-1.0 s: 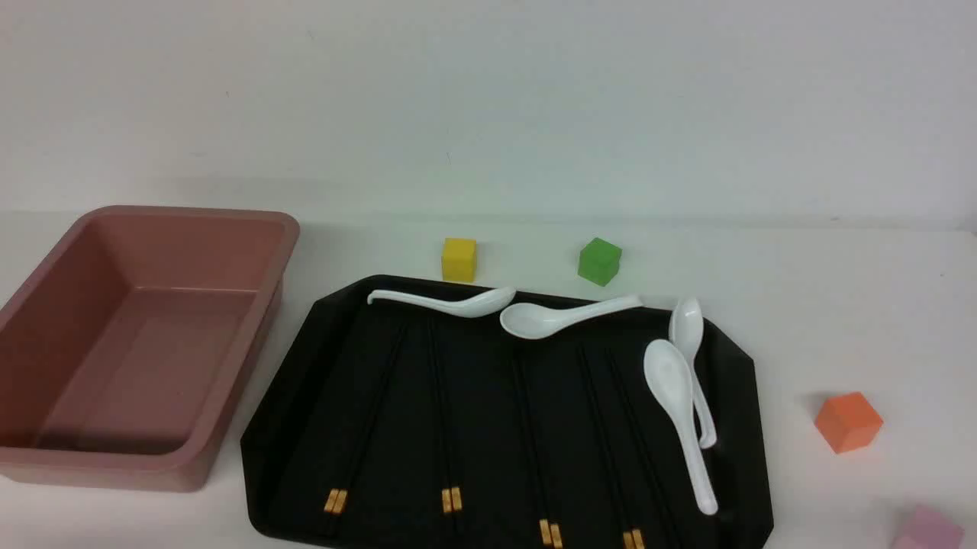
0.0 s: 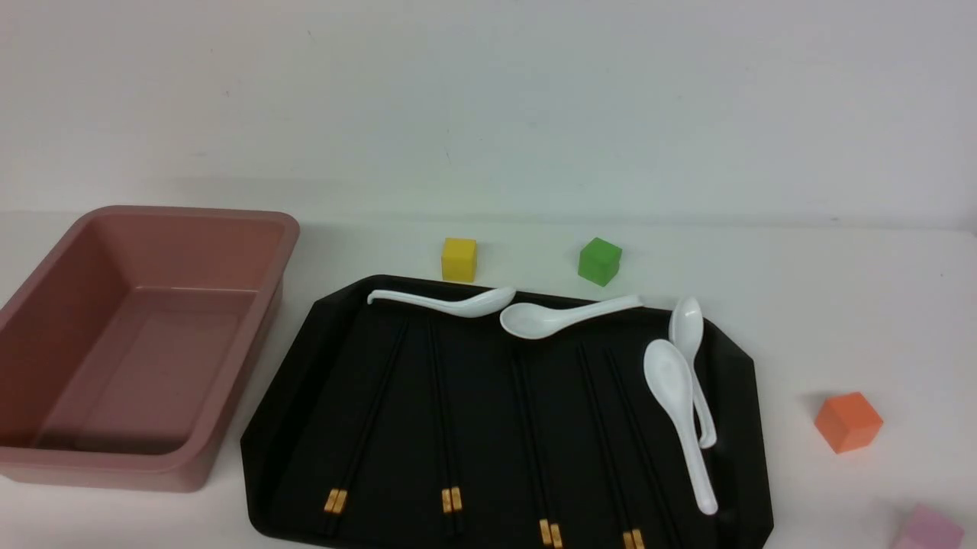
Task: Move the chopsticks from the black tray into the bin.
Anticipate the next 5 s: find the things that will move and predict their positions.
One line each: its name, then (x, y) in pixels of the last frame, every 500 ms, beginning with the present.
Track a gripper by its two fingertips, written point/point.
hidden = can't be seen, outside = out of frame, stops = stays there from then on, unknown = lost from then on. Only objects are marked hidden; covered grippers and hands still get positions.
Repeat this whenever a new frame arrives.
black chopstick with gold band: (363, 424) (363, 424) (363, 424) (363, 424) (363, 424) (363, 424) (366, 423) (369, 421) (297, 411) (207, 398) (135, 387)
black chopstick with gold band: (371, 425) (371, 425) (371, 425) (371, 425) (371, 425) (371, 425) (373, 424) (376, 423) (308, 411) (222, 396) (156, 384)
robot's left gripper: outside outside outside/(111, 545) (127, 418)/(127, 418) (275, 522)/(275, 522) (301, 448)/(330, 448) (335, 470)/(375, 473) (358, 467)/(373, 468) (225, 289)/(244, 288) (105, 366)/(122, 359) (103, 365)/(139, 351)

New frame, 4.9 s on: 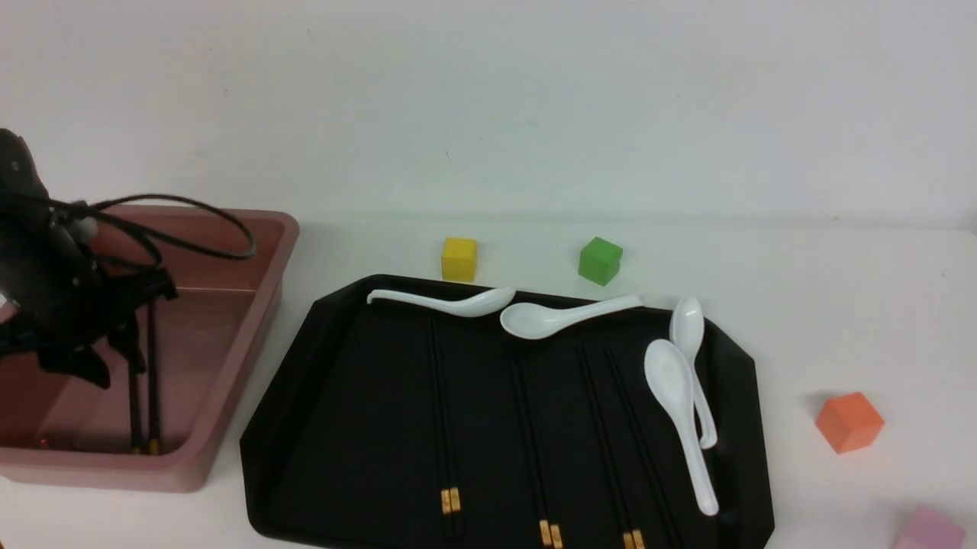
robot's left gripper: (113, 380)/(144, 368) (65, 267)/(66, 267) (25, 344)/(25, 344) (40, 422)/(40, 422) outside outside outside outside stops

